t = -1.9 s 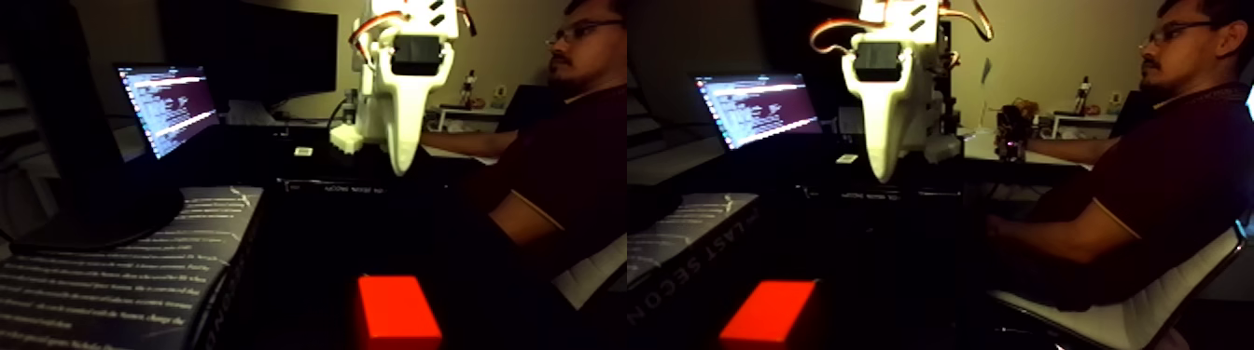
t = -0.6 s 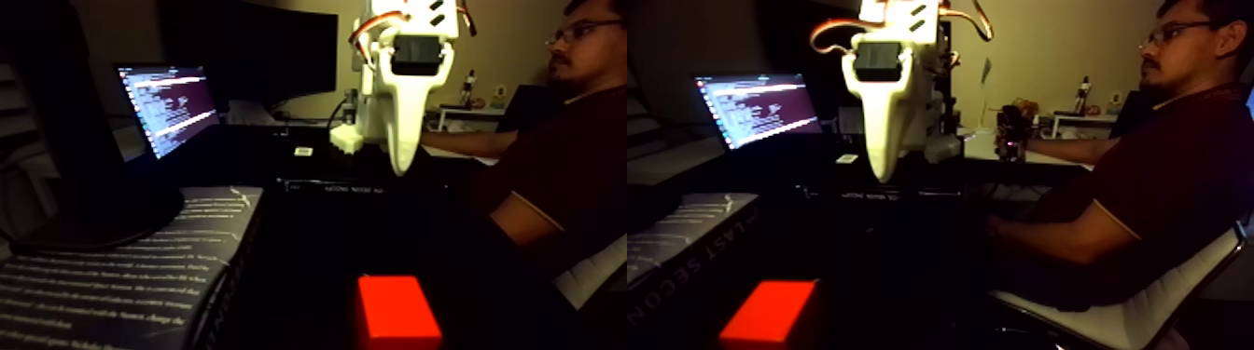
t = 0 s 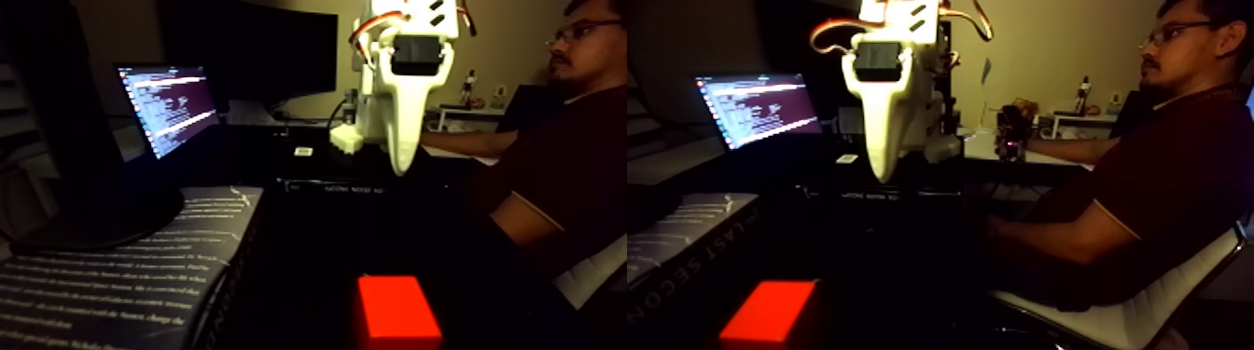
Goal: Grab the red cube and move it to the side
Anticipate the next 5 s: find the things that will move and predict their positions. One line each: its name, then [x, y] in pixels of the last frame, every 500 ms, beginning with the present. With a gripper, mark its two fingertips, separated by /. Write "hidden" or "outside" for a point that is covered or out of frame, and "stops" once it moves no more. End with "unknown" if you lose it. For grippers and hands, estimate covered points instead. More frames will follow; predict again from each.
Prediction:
white robot gripper: [400, 174]/[398, 164] [400, 174]/[398, 164] [400, 174]/[398, 164] [400, 174]/[398, 164] [411, 164]/[404, 155] [447, 104]/[423, 111] [457, 145]/[425, 143] [468, 201]/[421, 175] [463, 248]/[403, 194] [440, 293]/[392, 211] [457, 328]/[400, 226]

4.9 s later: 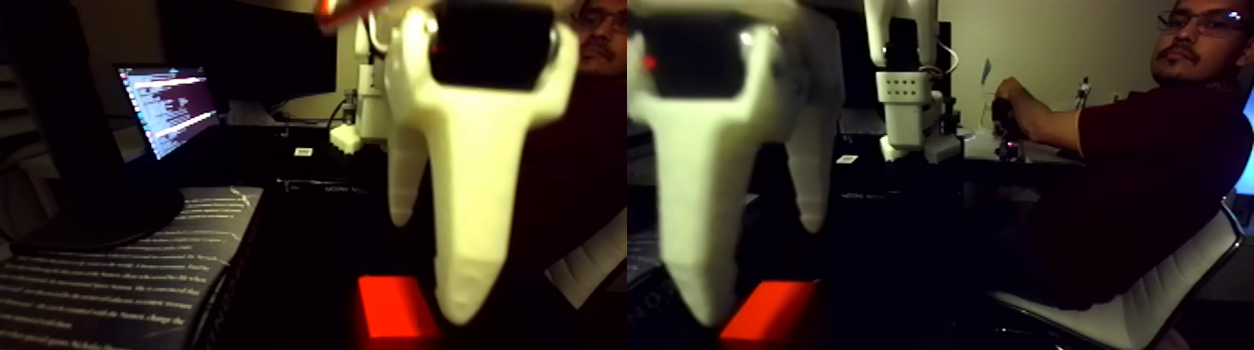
red cube: [398, 311] [398, 311] [398, 311] [398, 311] [398, 311] [399, 306] [406, 289] [407, 215] [361, 142] [280, 166] [198, 190]
white robot gripper: [457, 323]/[400, 223] [460, 348]/[404, 241] [462, 348]/[402, 258] [421, 348]/[382, 276] [413, 348]/[380, 295] [405, 348]/[386, 301] [405, 335]/[394, 287] [408, 250]/[396, 215] [361, 163]/[360, 143] [267, 185]/[286, 162] [174, 207]/[212, 182]

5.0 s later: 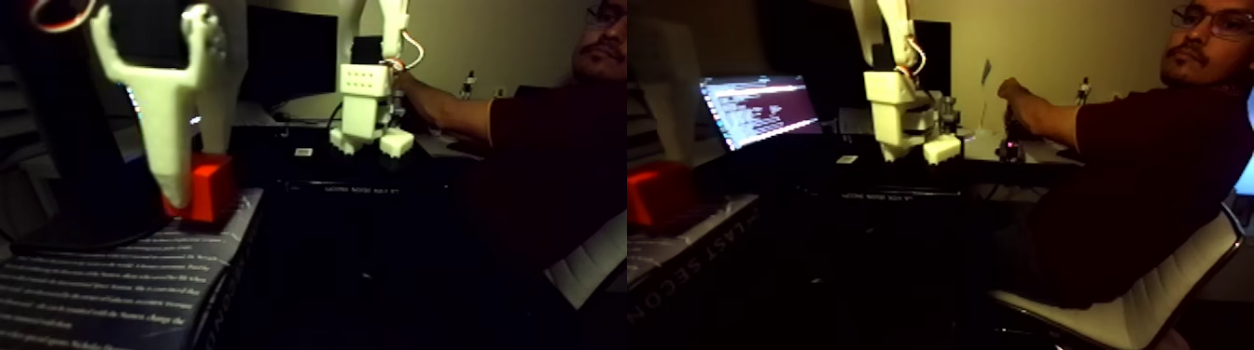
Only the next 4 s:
red cube: [198, 190] [188, 196] [186, 200] stops
white robot gripper: [174, 207]/[212, 182] [163, 217]/[212, 184] [242, 156]/[276, 135] [321, 96]/[340, 86] [391, 66]/[396, 65] [416, 149]/[411, 141] [411, 174]/[408, 164] stops

